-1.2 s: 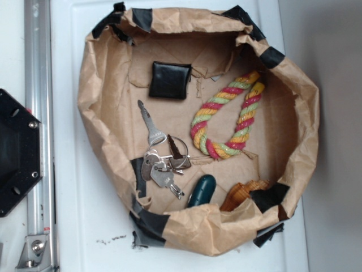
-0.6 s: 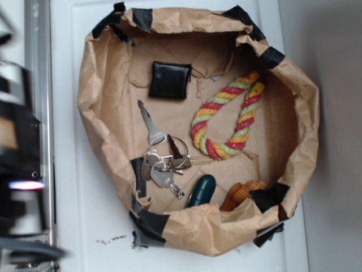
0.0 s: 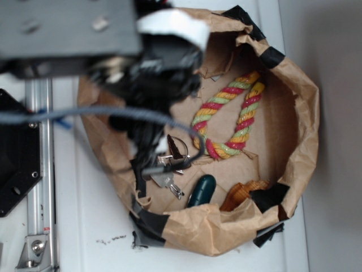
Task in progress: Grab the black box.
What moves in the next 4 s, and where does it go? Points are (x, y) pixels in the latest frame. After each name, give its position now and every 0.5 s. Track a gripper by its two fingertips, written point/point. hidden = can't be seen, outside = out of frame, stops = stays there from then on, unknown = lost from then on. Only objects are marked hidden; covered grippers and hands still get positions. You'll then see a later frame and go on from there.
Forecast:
black robot gripper: (149, 156)/(159, 97) (168, 128)/(175, 73) (165, 120)/(175, 68) (163, 113)/(175, 63) (166, 121)/(178, 72) (165, 136)/(177, 85) (163, 139)/(175, 86) (161, 138)/(173, 84) (160, 137)/(171, 83)

